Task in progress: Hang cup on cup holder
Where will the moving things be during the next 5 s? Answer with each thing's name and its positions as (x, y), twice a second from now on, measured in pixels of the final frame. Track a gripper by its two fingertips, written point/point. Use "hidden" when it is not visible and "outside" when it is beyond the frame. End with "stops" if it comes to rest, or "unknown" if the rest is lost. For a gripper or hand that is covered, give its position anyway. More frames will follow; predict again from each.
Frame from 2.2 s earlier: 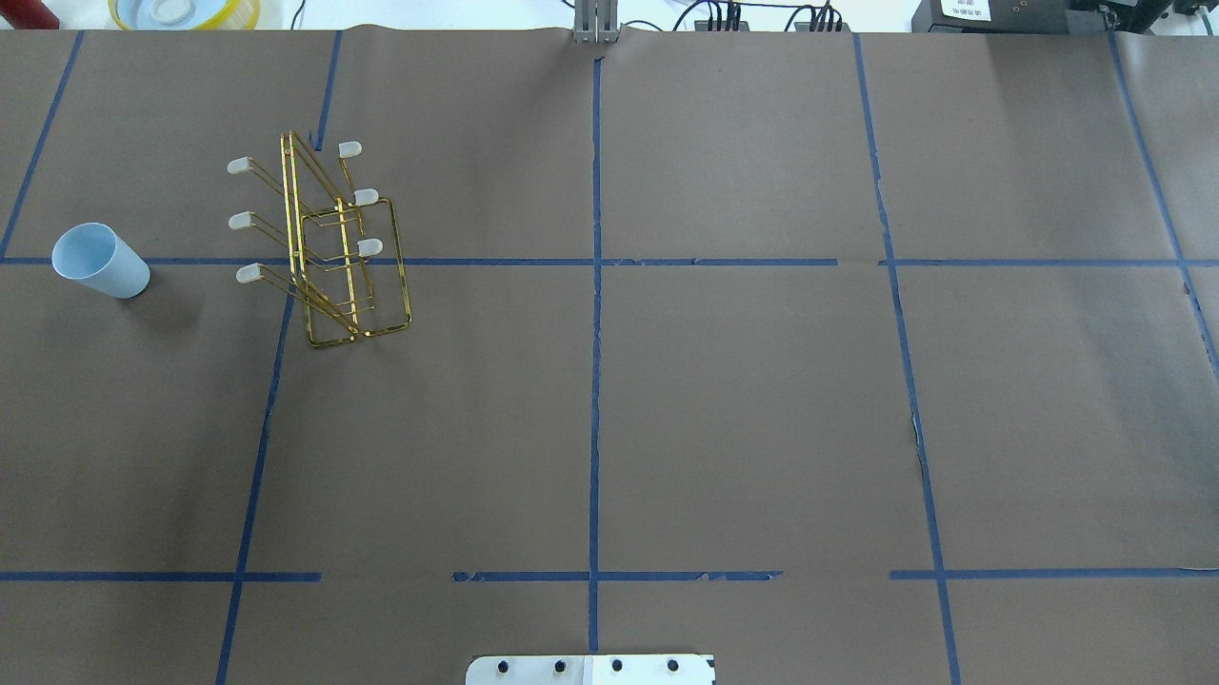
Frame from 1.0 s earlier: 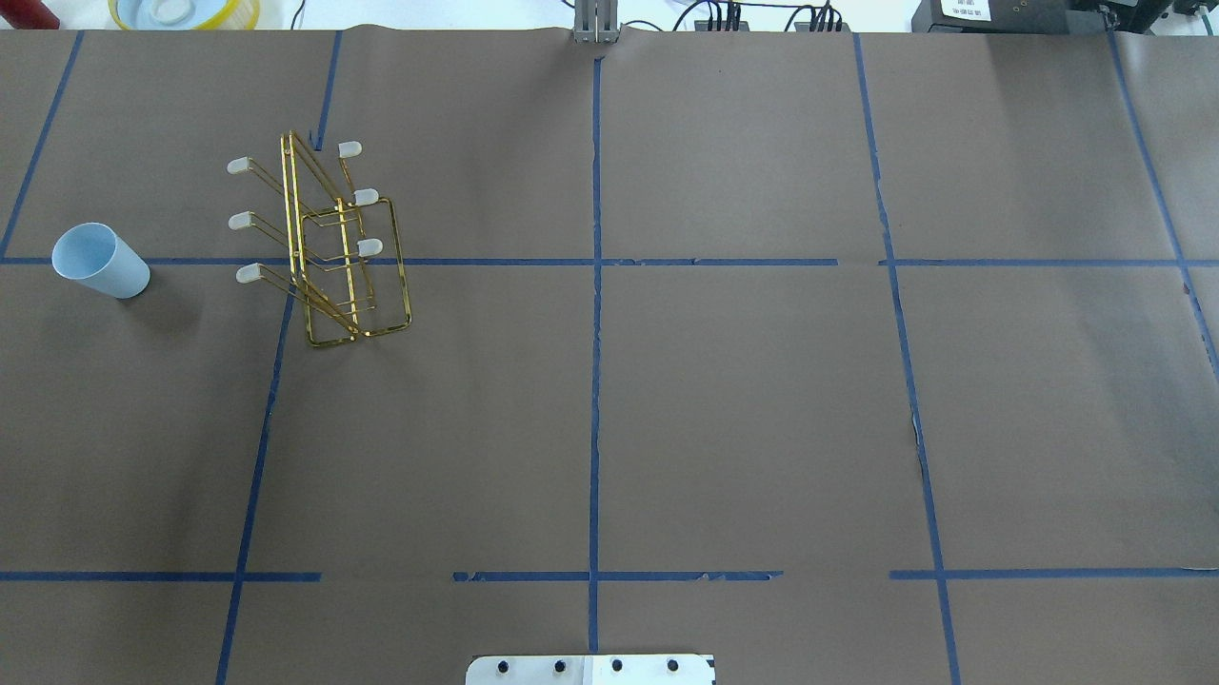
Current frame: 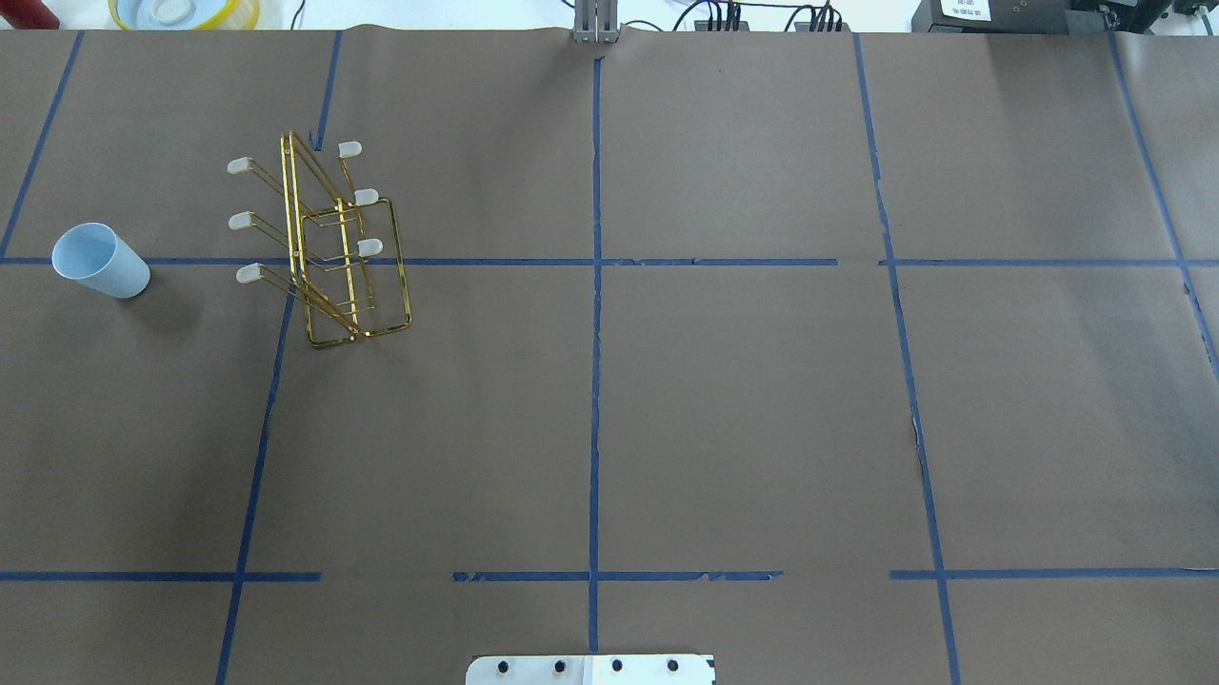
robot's left gripper: outside outside outside outside outside/(37, 169) outside/(47, 213) outside/(38, 237) outside/(50, 257) (15, 272)/(92, 272) (44, 280)/(118, 282) (64, 296)/(137, 299)

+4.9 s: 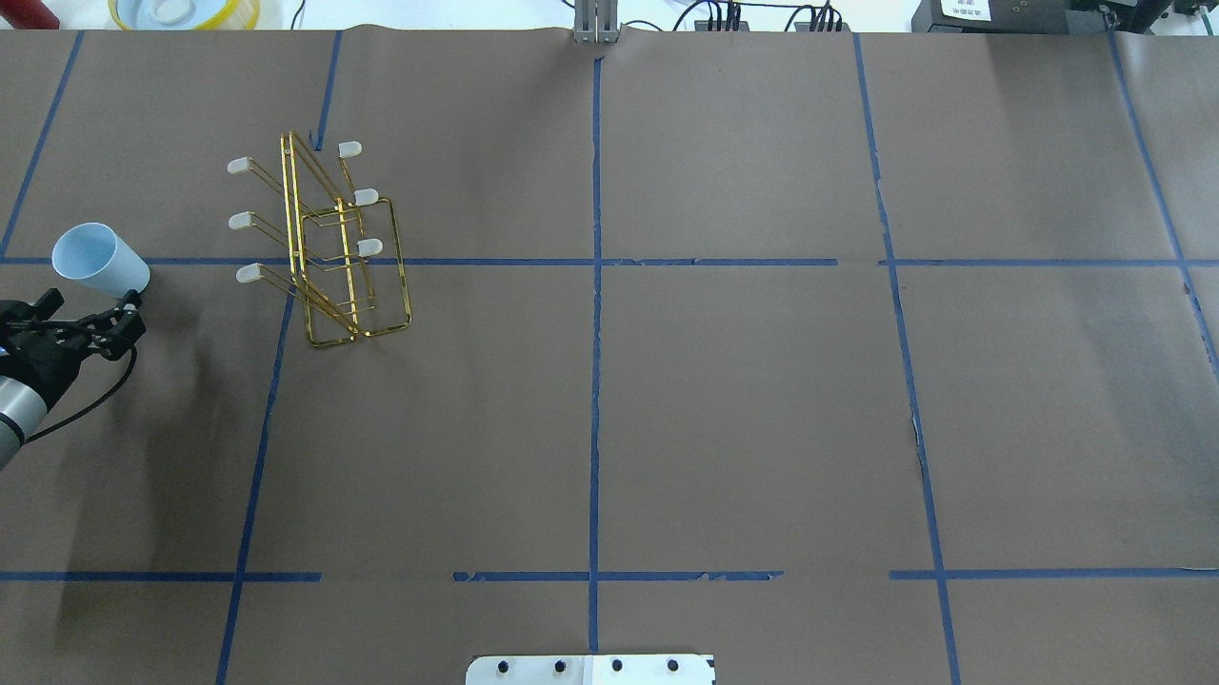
light blue cup: (99, 261) (99, 261) (99, 256) (99, 251) (101, 249) (102, 247) (103, 245) (101, 233) (98, 212) (60, 192) (38, 178)
robot's left gripper: (63, 294)/(136, 297) (63, 292)/(134, 294) (71, 263)/(141, 263) (76, 250)/(145, 248) (81, 250)/(146, 248) (89, 255)/(152, 253) (98, 257)/(155, 256) (107, 254)/(155, 253) (108, 228)/(156, 227) (76, 204)/(127, 206) (51, 189)/(107, 198)

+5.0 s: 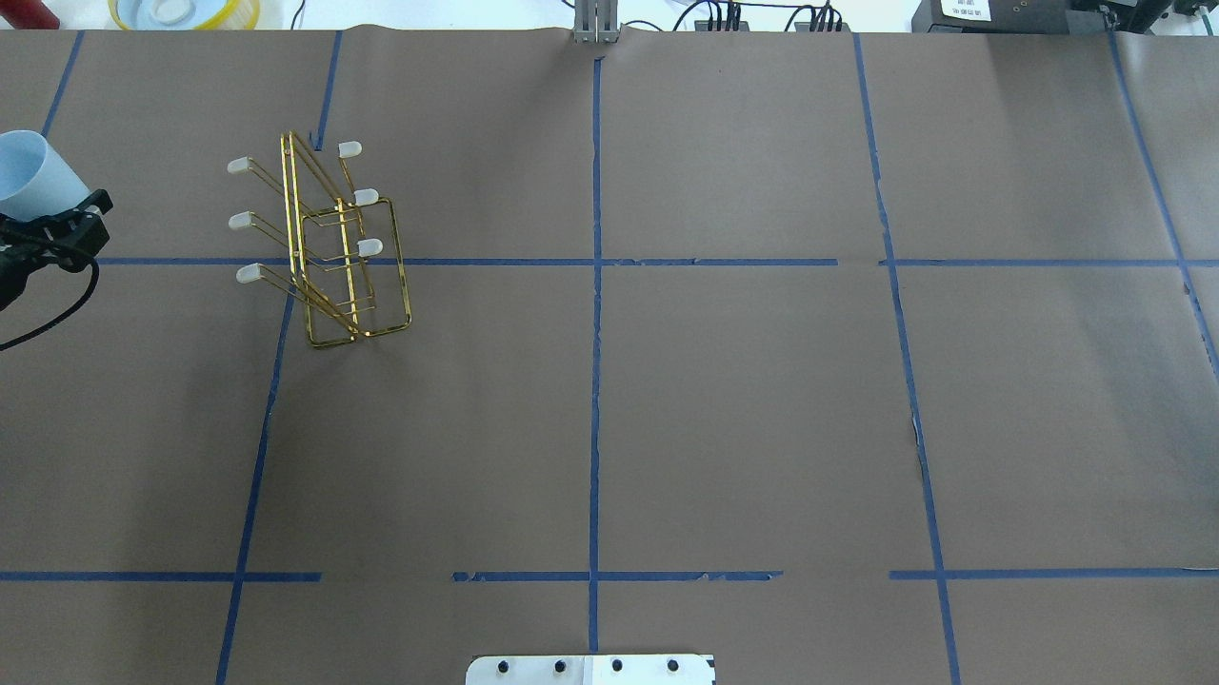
light blue cup: (36, 177) (44, 173) (32, 152) (25, 147) (37, 167) (50, 188) (86, 210) (144, 232) (166, 242) (187, 246) (203, 250)
robot's left gripper: (50, 188)/(107, 199) (43, 168)/(107, 202) outside/(63, 172) outside outside outside (68, 159)/(46, 188) (131, 185)/(103, 209) (151, 198)/(121, 218) (176, 203)/(145, 222) (190, 210)/(160, 228)

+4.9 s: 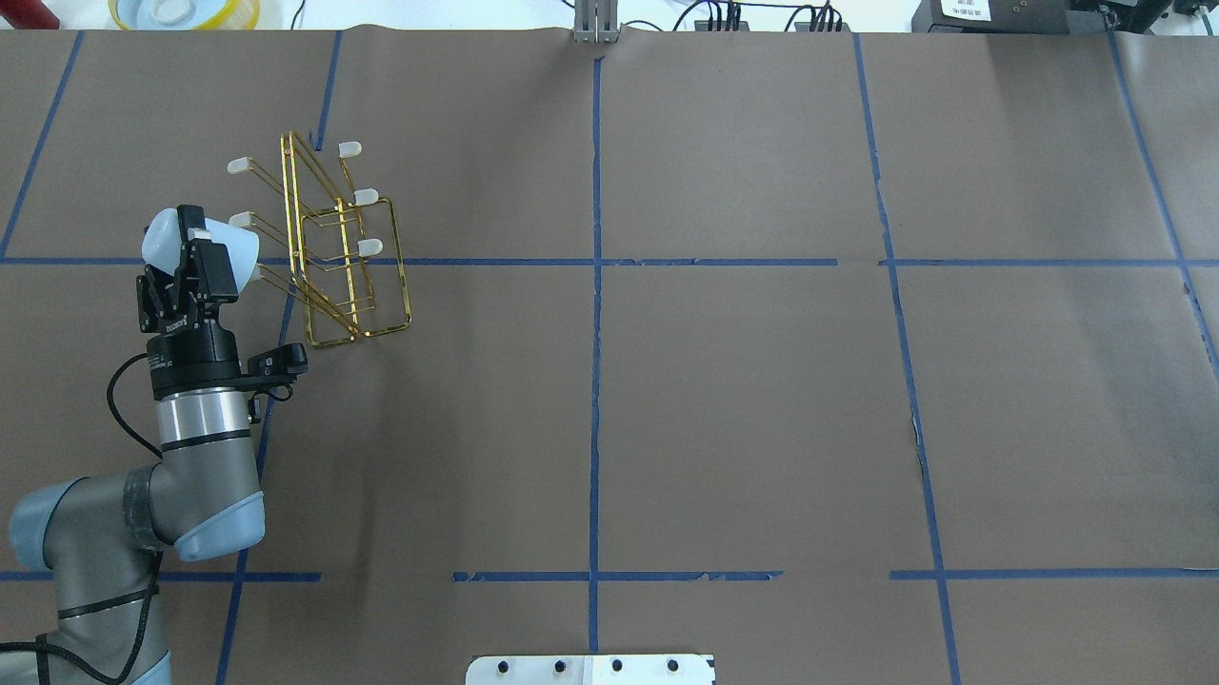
light blue cup: (200, 249) (212, 253) (229, 255) (236, 255) (242, 257) (264, 288) stops
robot's left gripper: (189, 208)/(158, 227) (201, 213)/(170, 231) (219, 215)/(187, 232) (228, 216)/(196, 233) (233, 217)/(200, 234) (240, 219)/(196, 243) (223, 214)/(182, 239) (126, 211)/(104, 239) outside/(21, 234) outside outside

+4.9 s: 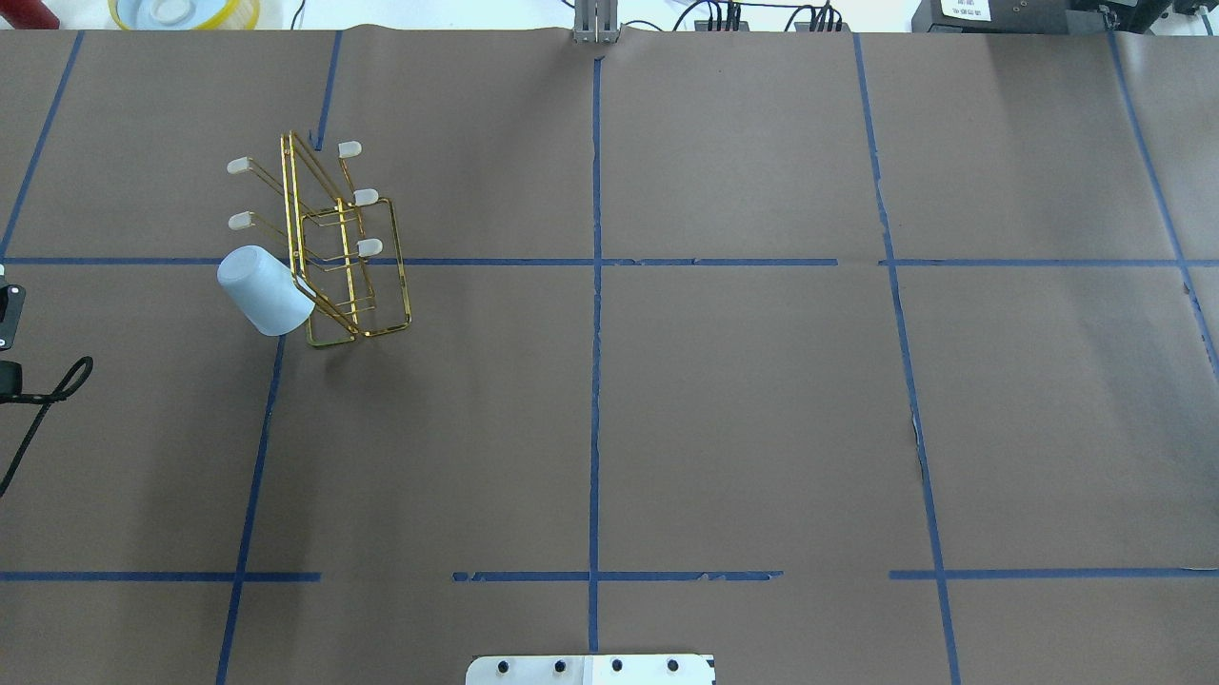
robot's left gripper: outside outside outside/(45, 197) (15, 178)/(101, 246) outside/(63, 281) outside/(4, 308) outside outside outside outside outside

